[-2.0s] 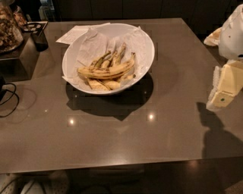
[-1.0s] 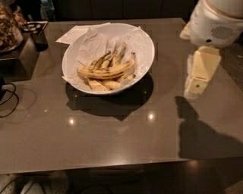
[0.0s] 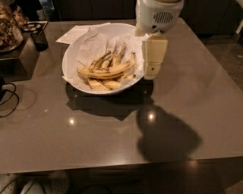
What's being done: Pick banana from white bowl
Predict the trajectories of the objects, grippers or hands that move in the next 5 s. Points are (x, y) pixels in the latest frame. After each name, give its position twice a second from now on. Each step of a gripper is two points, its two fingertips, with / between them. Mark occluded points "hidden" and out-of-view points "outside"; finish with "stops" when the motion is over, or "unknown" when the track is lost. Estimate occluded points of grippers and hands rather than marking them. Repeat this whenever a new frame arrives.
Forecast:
robot gripper: (150, 78)/(148, 70) (135, 74)/(133, 65) (126, 71)/(124, 63) (119, 68)/(117, 59) (117, 70)/(116, 60) (118, 75)/(117, 63) (118, 81)/(117, 67) (116, 83)/(115, 68) (116, 84)/(114, 70) (116, 84)/(115, 72) (116, 84)/(115, 74)

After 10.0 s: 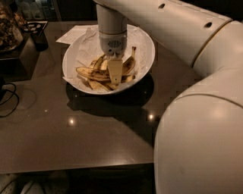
spotted yellow banana: (108, 71) (108, 71) (108, 71) (108, 71) (108, 70) (108, 70) (108, 70) (108, 70) (108, 70) (109, 70) (102, 63)
robot gripper: (116, 84)/(115, 74) (116, 84)/(115, 74) (116, 84)/(115, 74) (116, 84)/(115, 72) (116, 84)/(115, 69) (118, 88)/(114, 61) (117, 87)/(114, 63) (116, 84)/(114, 69) (116, 83)/(114, 71) (115, 83)/(114, 73) (108, 75)/(107, 66)

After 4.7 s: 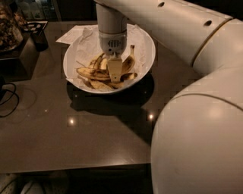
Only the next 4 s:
spotted yellow banana: (109, 70) (99, 59) (94, 54) (97, 52) (99, 53) (101, 55) (100, 54) (99, 53) (104, 56)
robot gripper: (115, 82)/(114, 74) (104, 71)/(103, 63) (98, 67)/(98, 58) (100, 66)/(101, 57) (101, 67)/(102, 58) (102, 69)/(103, 60) (99, 68)/(101, 59) (98, 68)/(100, 58) (101, 71)/(104, 61)

